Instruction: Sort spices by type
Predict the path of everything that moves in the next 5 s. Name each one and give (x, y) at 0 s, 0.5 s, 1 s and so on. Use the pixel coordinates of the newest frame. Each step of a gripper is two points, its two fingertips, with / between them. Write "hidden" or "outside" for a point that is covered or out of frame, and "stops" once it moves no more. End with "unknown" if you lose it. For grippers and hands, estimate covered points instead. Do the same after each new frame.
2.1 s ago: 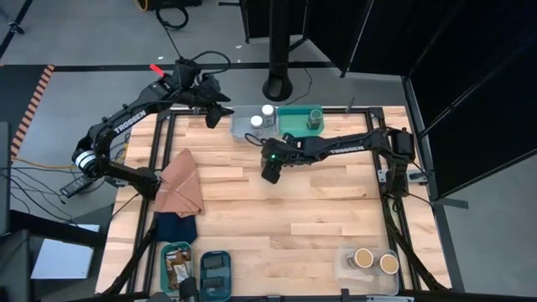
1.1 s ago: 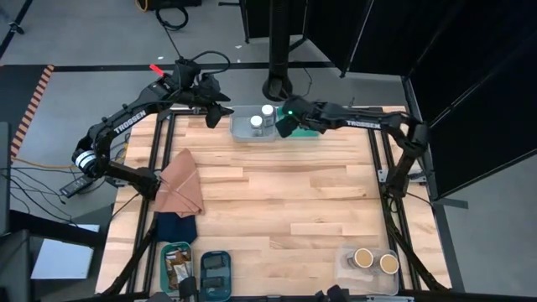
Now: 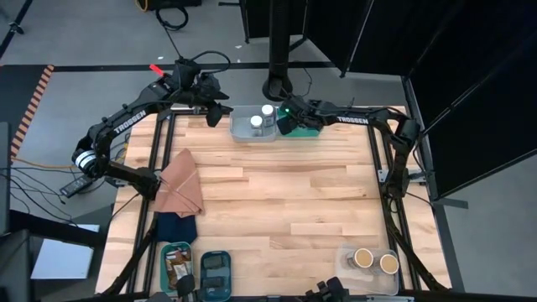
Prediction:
robot's left gripper: (229, 97)/(233, 109) (229, 97)/(233, 109) (229, 97)/(233, 109) (229, 98)/(233, 109) (229, 97)/(233, 109) (228, 97)/(233, 107) (230, 92)/(237, 97) (249, 85)/(247, 98) (236, 101)/(235, 114) (222, 133)/(217, 143) (219, 143)/(215, 153)
robot's right gripper: (291, 119)/(300, 115) (290, 121)/(300, 116) (291, 122)/(300, 118) (288, 125)/(297, 120) (285, 118)/(295, 110) (292, 109)/(297, 96) (375, 111)/(381, 94) (422, 127)/(428, 113) (384, 141)/(388, 129) (347, 158)/(347, 147) (341, 168)/(340, 158)

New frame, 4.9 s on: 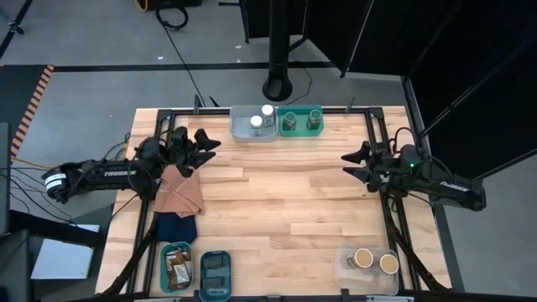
robot's left gripper: (221, 142)/(215, 152) (218, 146)/(213, 157) (220, 145)/(217, 154) (217, 146)/(214, 156) (189, 146)/(181, 159) (180, 151)/(169, 164) (194, 157)/(192, 174) (205, 175)/(202, 192) (209, 177)/(207, 193) stops

